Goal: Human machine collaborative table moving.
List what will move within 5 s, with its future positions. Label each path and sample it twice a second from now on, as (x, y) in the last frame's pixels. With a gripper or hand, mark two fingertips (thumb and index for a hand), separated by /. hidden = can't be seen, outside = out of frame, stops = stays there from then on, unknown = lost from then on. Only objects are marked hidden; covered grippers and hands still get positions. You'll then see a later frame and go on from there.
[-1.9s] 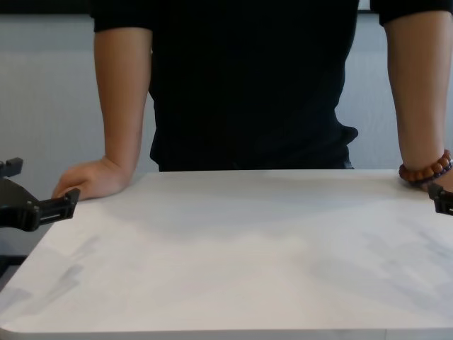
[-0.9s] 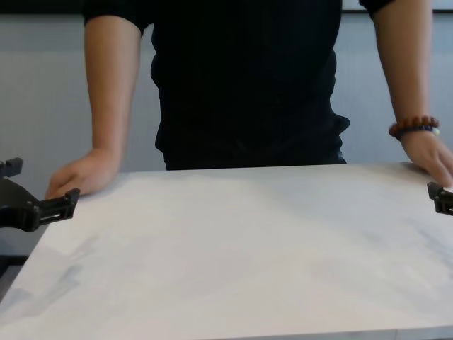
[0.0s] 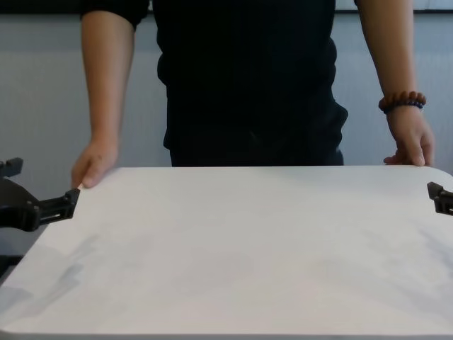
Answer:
left gripper: (76, 193)/(20, 163) (76, 193)/(20, 163) (76, 193)/(20, 163) (76, 193)/(20, 163) (76, 193)/(20, 163) (74, 194)/(18, 162) (63, 199)/(7, 158) outside outside outside outside
right gripper: (430, 186)/(452, 159) (430, 186)/(452, 159) (430, 186)/(452, 159) (430, 186)/(452, 159) (430, 186)/(452, 159) (430, 187)/(452, 159) (427, 194)/(452, 163) (435, 225)/(452, 186) (452, 331)/(452, 280) outside outside
hand on the left: (87, 185)/(74, 190) (93, 182)/(81, 188) (94, 182)/(82, 182) (93, 183)/(81, 183) (92, 184)/(80, 185) (92, 183)/(80, 186) (98, 179)/(83, 183) stops
hand on the right: (420, 164)/(430, 166) (381, 170)/(396, 175) (433, 174)/(443, 178) (425, 175)/(435, 180) (401, 176)/(413, 181) (390, 177)/(403, 182) (432, 176)/(444, 181) (447, 179)/(452, 180) (444, 178)/(452, 179) stops

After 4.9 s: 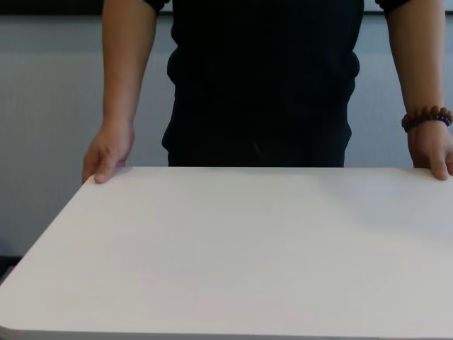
left gripper: outside (3, 313)/(0, 339) (34, 310)/(30, 339) (47, 297)/(45, 339) (60, 287)/(59, 339) (74, 279)/(74, 339) (86, 276)/(86, 339) (86, 273)/(87, 339) stops

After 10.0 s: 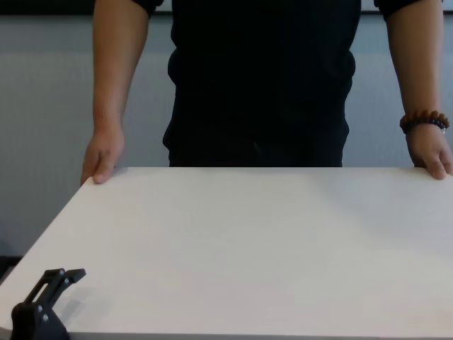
left gripper: (85, 272)/(86, 339) (85, 272)/(86, 339) (85, 272)/(86, 339) (85, 272)/(86, 339) (85, 272)/(86, 339) (85, 273)/(86, 339) (87, 280)/(89, 332) (90, 289)/(93, 322) (92, 295)/(95, 316) stops
hand on the left: (98, 181)/(83, 186) (98, 181)/(83, 186) (98, 181)/(83, 186) (98, 181)/(83, 186) (98, 181)/(83, 186) (98, 181)/(83, 186) (97, 181)/(85, 183) (97, 180)/(88, 180) stops
hand on the right: (440, 176)/(451, 175) (440, 176)/(451, 175) (440, 176)/(451, 175) (440, 176)/(451, 175) (440, 176)/(451, 175) (440, 176)/(451, 175) (442, 177)/(452, 176) (445, 179)/(452, 178) (448, 180)/(452, 180) (451, 184)/(452, 182) (452, 188)/(452, 186)

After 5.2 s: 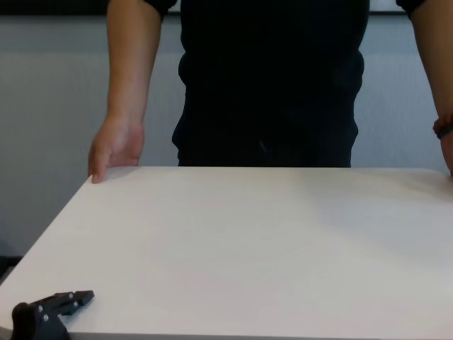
white table: (251, 251) (248, 246) (251, 232) (255, 210) (261, 196) (266, 184) (272, 173) (276, 169) (281, 169) (285, 175) (290, 181)
left gripper: (92, 295)/(95, 316) (86, 277)/(92, 300) (93, 263)/(101, 286) (102, 245)/(109, 268) (120, 226)/(126, 248) (140, 206)/(146, 229) (158, 189)/(163, 211) (168, 185)/(173, 206) (178, 182)/(183, 203) (186, 191)/(190, 211) (193, 200)/(197, 220)
hand on the left: (96, 181)/(90, 178) (93, 178)/(88, 176) (95, 172)/(89, 171) (98, 150)/(91, 149) (104, 136)/(97, 136) (110, 124)/(104, 123) (116, 114)/(110, 114) (120, 113)/(111, 114) (123, 116)/(115, 117) (127, 122)/(119, 123) (132, 127)/(122, 129)
hand on the right: (452, 190)/(452, 188) (452, 188)/(452, 186) (452, 171)/(452, 170) (452, 143)/(452, 143) (452, 134)/(452, 134) (452, 129)/(452, 130) (452, 127)/(452, 127) (452, 129)/(452, 129) (452, 132)/(452, 132) (452, 137)/(452, 137) (452, 142)/(452, 142)

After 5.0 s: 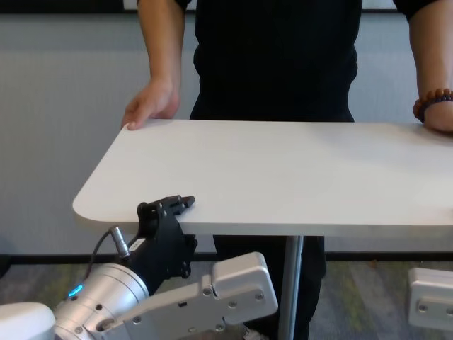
white table: (290, 181) (289, 192) (287, 205) (285, 207) (282, 210) (280, 212) stops
left gripper: (193, 200)/(197, 220) (193, 215)/(196, 236) (191, 231)/(193, 250) (191, 234)/(194, 254) (192, 238)/(195, 257) (192, 242)/(195, 261) (192, 241)/(196, 260) (193, 241)/(196, 260) (192, 240)/(197, 264) (188, 238)/(200, 281) (186, 234)/(202, 289)
right gripper: outside (450, 242)/(452, 222) (447, 252)/(449, 232) (448, 254)/(450, 234) (448, 256)/(450, 236) (449, 258)/(451, 237) (448, 258)/(450, 237) (447, 258)/(450, 237) (447, 259)/(449, 236) (445, 269)/(450, 229) (444, 277)/(451, 220)
hand on the left: (132, 127)/(122, 129) (130, 134)/(121, 135) (131, 149)/(122, 149) (128, 152)/(121, 152) (126, 155)/(119, 154) (123, 158)/(117, 157) stops
hand on the right: (452, 142)/(452, 142) (452, 148)/(452, 147) (452, 158)/(452, 157) (452, 161)/(452, 160) (452, 163)/(452, 162) (452, 166)/(452, 164) stops

